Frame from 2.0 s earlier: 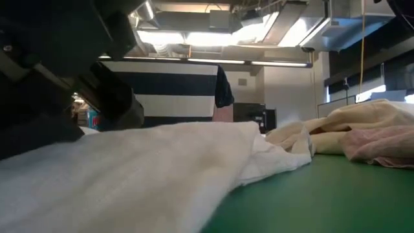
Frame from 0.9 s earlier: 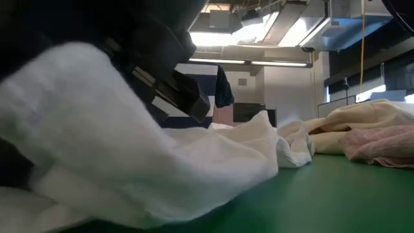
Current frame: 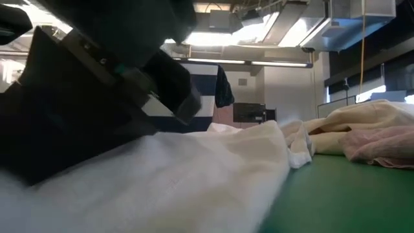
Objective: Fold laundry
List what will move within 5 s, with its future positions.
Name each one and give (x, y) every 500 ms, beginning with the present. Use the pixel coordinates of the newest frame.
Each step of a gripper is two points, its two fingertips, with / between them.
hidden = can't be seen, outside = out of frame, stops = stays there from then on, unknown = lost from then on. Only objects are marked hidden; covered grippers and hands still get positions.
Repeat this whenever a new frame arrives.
white cloth garment: (155, 176) (171, 168) (181, 91) (189, 88) (202, 93) (210, 98) (218, 106) (235, 117) (249, 129) (257, 137) (253, 138)
left gripper: (26, 191)/(116, 165) (0, 210)/(133, 168) outside outside outside outside outside (170, 27)/(175, 18) (199, 65)/(201, 62) (207, 95)/(209, 92) (207, 98)/(210, 95)
right gripper: outside outside outside outside outside outside outside (274, 40)/(278, 37) (283, 90)/(286, 87) (284, 115)/(288, 112) (282, 116)/(285, 113)

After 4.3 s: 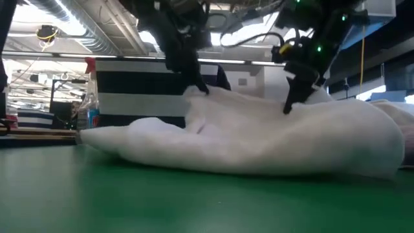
white cloth garment: (259, 137) (255, 137) (250, 138) (247, 139) (245, 142) (237, 145) (215, 149) (197, 150) (199, 151) (202, 152) (206, 152)
left gripper: (207, 95)/(209, 91) (207, 97)/(209, 94) (207, 99)/(210, 96) (204, 103)/(207, 100) (190, 114)/(193, 111) (156, 132)/(161, 129) (112, 122)/(118, 119) (89, 106)/(95, 102) (60, 126)/(68, 124) (42, 92)/(50, 89) (59, 97)/(66, 94)
right gripper: (285, 115)/(289, 111) (283, 115)/(286, 112) (281, 116)/(284, 114) (276, 115)/(278, 111) (260, 105)/(259, 94) (275, 114)/(270, 104) (286, 118)/(280, 107) (243, 109)/(239, 95) (235, 131)/(233, 124) (232, 109)/(230, 93) (241, 110)/(239, 94)

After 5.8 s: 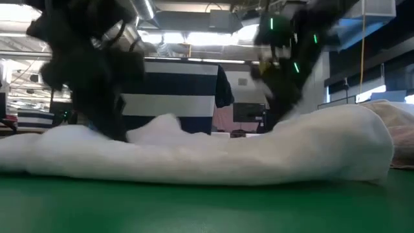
white cloth garment: (210, 153) (210, 153) (210, 153) (209, 154) (205, 154) (201, 157) (203, 128) (207, 87) (206, 84) (201, 88) (201, 107)
left gripper: (123, 145)/(129, 142) (92, 131)/(98, 128) (62, 118)/(68, 115) (33, 121)/(44, 119) (5, 150)/(30, 152) (15, 167)/(35, 161) outside outside outside outside (107, 64)/(113, 60)
right gripper: (269, 135)/(266, 131) (275, 93)/(269, 89) (281, 52)/(273, 48) (292, 54)/(275, 49) (310, 121)/(275, 115) (324, 185)/(295, 154) outside outside outside outside (267, 64)/(270, 61)

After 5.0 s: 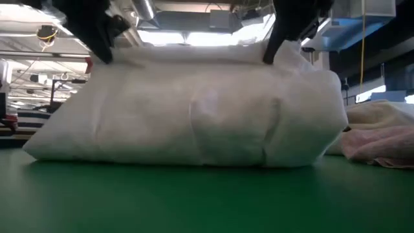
white cloth garment: (201, 107) (198, 115) (195, 124) (193, 133) (193, 133) (187, 134) (173, 136) (165, 138) (165, 138) (163, 136) (160, 134)
left gripper: (107, 64)/(113, 60) (116, 82)/(121, 79) (125, 100)/(129, 98) (134, 118)/(137, 116) (129, 112)/(138, 110) (110, 108)/(124, 106) (70, 109)/(86, 107) (57, 109)/(65, 106) (84, 105)/(68, 104) (89, 101)/(77, 99) (89, 96)/(87, 93)
right gripper: (267, 64)/(270, 61) (262, 82)/(260, 80) (258, 100)/(249, 99) (254, 118)/(238, 118) (230, 121)/(218, 117) (218, 123)/(209, 117) (225, 125)/(217, 117) (228, 123)/(220, 115) (224, 118)/(217, 113) (235, 119)/(229, 115) (250, 121)/(243, 118)

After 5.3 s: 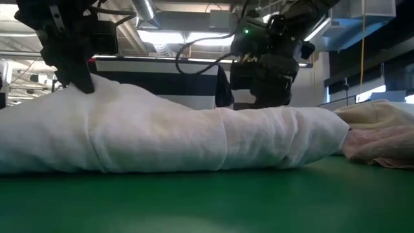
white cloth garment: (158, 133) (155, 116) (139, 129) (141, 132) (141, 134) (137, 138) (134, 140) (138, 139) (143, 140) (148, 142) (151, 143)
left gripper: (89, 94)/(93, 90) (80, 53)/(85, 50) (71, 108)/(74, 105) (81, 113)/(85, 110) (105, 72)/(109, 69) (82, 122)/(86, 119) (75, 123)/(79, 121) (107, 88)/(112, 84) (99, 105)/(105, 101) (91, 122)/(97, 119) (84, 127)/(91, 124)
right gripper: (259, 123)/(252, 120) (234, 67)/(231, 63) (207, 107)/(203, 103) (220, 116)/(216, 113) (204, 82)/(201, 72) (219, 124)/(216, 119) (236, 136)/(231, 133) (214, 99)/(206, 91) (215, 114)/(208, 108) (215, 129)/(211, 124) (221, 128)/(218, 120)

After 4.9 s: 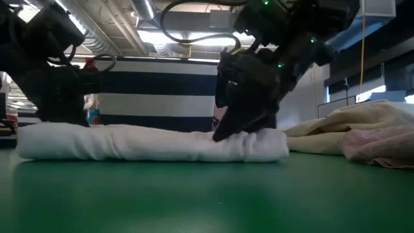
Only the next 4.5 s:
white cloth garment: (152, 143) (149, 144) (149, 144) (125, 146) (116, 148) (120, 148) stops
left gripper: (84, 136)/(91, 133) (82, 91)/(91, 87) (132, 103)/(136, 100) (86, 119)/(94, 116) (63, 108)/(73, 105) (67, 106)/(77, 102) (84, 129)/(95, 126) (101, 121)/(120, 113) (107, 113)/(130, 104) (97, 107)/(129, 97)
right gripper: (216, 142)/(213, 138) (242, 72)/(238, 48) (275, 95)/(241, 43) (274, 138)/(248, 107) (276, 130)/(253, 98) (268, 115)/(241, 76) (255, 139)/(224, 103) (253, 147)/(223, 111) stops

